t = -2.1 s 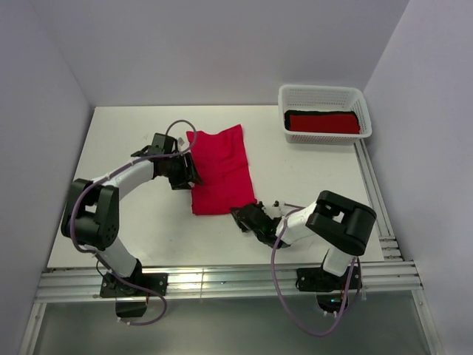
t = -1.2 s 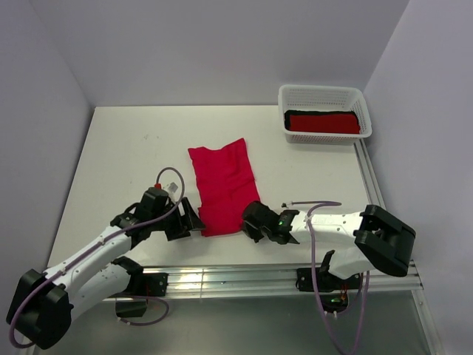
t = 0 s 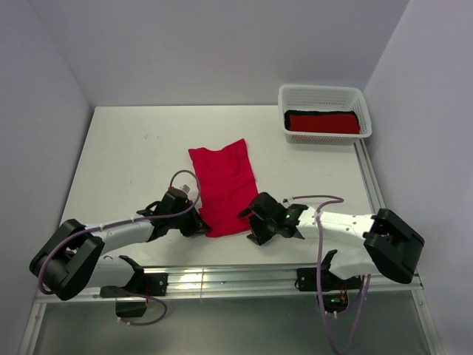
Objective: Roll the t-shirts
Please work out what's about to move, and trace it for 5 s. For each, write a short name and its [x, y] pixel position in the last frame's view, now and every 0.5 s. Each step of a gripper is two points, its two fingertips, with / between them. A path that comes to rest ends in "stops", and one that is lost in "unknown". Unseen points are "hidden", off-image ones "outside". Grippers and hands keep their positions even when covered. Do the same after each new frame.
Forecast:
red t-shirt: [225, 189] [224, 190] [223, 191] [223, 192] [227, 196] [233, 200] [234, 196] [234, 193] [234, 191] stops
robot's left gripper: [210, 229]/[210, 229] [201, 228]/[201, 228] [202, 229]/[202, 229] [203, 231]/[203, 231] [206, 235]/[206, 235] [210, 234]/[210, 234] [214, 221]/[214, 221] [210, 211]/[210, 211] [210, 199]/[210, 199] [209, 199]/[212, 180] [200, 179]/[205, 159]
robot's right gripper: [238, 217]/[248, 235] [260, 227]/[271, 240] [251, 221]/[261, 229] [256, 225]/[256, 225] [261, 231]/[261, 231] [269, 232]/[269, 232] [272, 216]/[272, 216] [267, 199]/[267, 199] [265, 197]/[265, 197] [261, 189]/[265, 196] [268, 172]/[275, 186]

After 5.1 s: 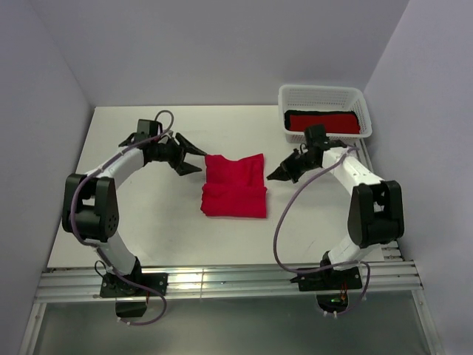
red t-shirt: [234, 187] [234, 187] [234, 187] [234, 186] [234, 186] [234, 186] [234, 185] [234, 184] [234, 195] [236, 211] [238, 219]
robot's left gripper: [202, 169]/[207, 155] [228, 188]/[228, 188] [224, 191]/[224, 191] [218, 190]/[218, 190] [206, 196]/[215, 189] [200, 220]/[212, 208] [206, 213]/[216, 202] [210, 210]/[210, 210] [210, 219]/[210, 219] [214, 250]/[214, 250] [217, 247]/[217, 247]
robot's right gripper: [268, 178]/[268, 178] [252, 193]/[252, 193] [249, 192]/[249, 192] [246, 182]/[248, 184] [260, 183]/[268, 192] [259, 204]/[269, 219] [259, 204]/[264, 214] [261, 206]/[261, 206] [263, 214]/[263, 214] [269, 240]/[269, 240] [276, 238]/[276, 238]

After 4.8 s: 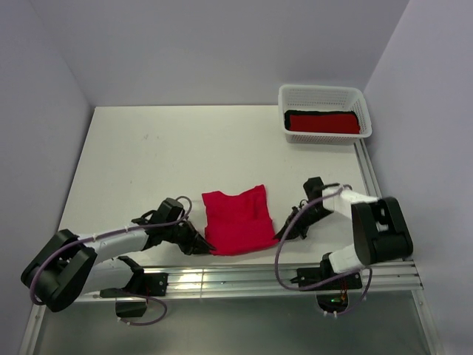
red t-shirt: [238, 223] [240, 211] [240, 195] [238, 182] [238, 174] [235, 194] [235, 221] [237, 212] [238, 207] [240, 193] [241, 186]
robot's left gripper: [215, 250]/[215, 250] [219, 234]/[219, 234] [217, 206]/[217, 206] [213, 188]/[213, 188] [214, 172]/[214, 172] [208, 214]/[208, 214] [205, 234]/[205, 234] [208, 212]/[208, 212] [212, 204]/[212, 204] [217, 185]/[217, 185] [219, 176]/[219, 176]
robot's right gripper: [274, 241]/[274, 241] [276, 228]/[276, 228] [271, 206]/[271, 206] [266, 191]/[266, 191] [264, 184]/[264, 184] [270, 216]/[270, 216] [274, 225]/[274, 225] [272, 215]/[272, 215] [273, 205]/[273, 205] [272, 196]/[272, 196] [275, 180]/[277, 188]

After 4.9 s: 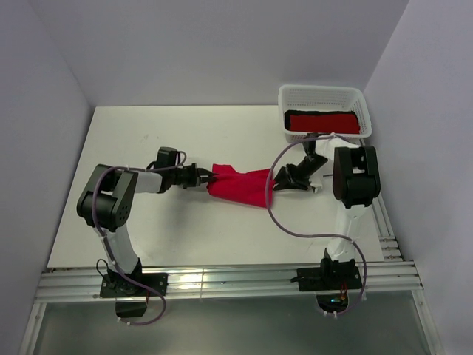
red t-shirt: [241, 186] [241, 188] [240, 195] [239, 202] [239, 206] [242, 208] [242, 209] [242, 211] [244, 213] [246, 214] [249, 215]
robot's left gripper: [219, 177]/[219, 177] [219, 181]/[219, 181] [217, 210]/[217, 210] [219, 226]/[219, 226] [226, 235]/[226, 235] [235, 237]/[235, 237] [234, 238]/[234, 238] [232, 240]/[232, 240] [231, 248]/[235, 240] [216, 230]/[225, 218] [238, 213]/[241, 210]
robot's right gripper: [273, 185]/[274, 190] [280, 158]/[286, 182] [244, 184]/[256, 206] [251, 218]/[260, 235] [250, 225]/[258, 242] [247, 221]/[252, 239] [249, 218]/[251, 235] [249, 224]/[253, 238] [257, 234]/[257, 234] [265, 234]/[266, 234] [273, 229]/[274, 230]

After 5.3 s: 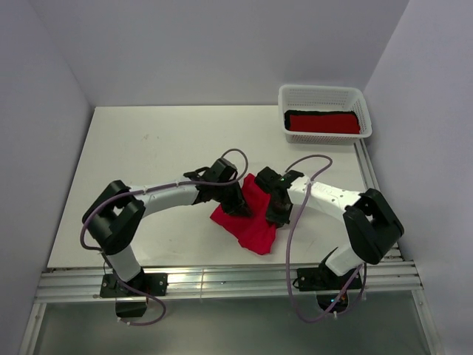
red t-shirt: [251, 216] [249, 215] [248, 214] [246, 212] [246, 211] [245, 210] [246, 209] [246, 210] [245, 211] stops
robot's left gripper: [250, 215]/[251, 214] [251, 219]/[251, 219] [253, 218]/[253, 218] [252, 218]/[252, 218] [252, 218]/[252, 218] [245, 216]/[246, 216] [228, 202]/[229, 201] [202, 211]/[203, 210] [201, 211]/[202, 210] [218, 213]/[219, 212] [243, 202]/[244, 202]
robot's right gripper: [273, 227]/[275, 227] [272, 225]/[274, 226] [269, 221]/[270, 222] [264, 215]/[266, 216] [258, 212]/[260, 213] [260, 214]/[261, 214] [267, 216]/[268, 216] [266, 214]/[268, 214] [264, 215]/[265, 214] [257, 214]/[263, 213] [254, 212]/[261, 212]

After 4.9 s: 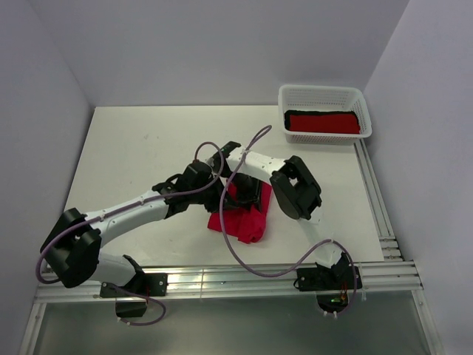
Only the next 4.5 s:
robot's left gripper: [237, 207]/[238, 206] [247, 201]/[247, 201] [243, 215]/[247, 213] [253, 226]/[257, 225] [250, 229]/[255, 227] [249, 234]/[253, 232] [245, 233]/[249, 229] [242, 232]/[245, 228] stops
robot's right gripper: [254, 212]/[261, 212] [252, 213]/[263, 212] [245, 213]/[264, 212] [244, 212]/[261, 212] [243, 211]/[262, 211] [241, 204]/[264, 206] [253, 196]/[274, 203] [260, 205]/[275, 212] [254, 207]/[267, 214] [251, 208]/[261, 213]

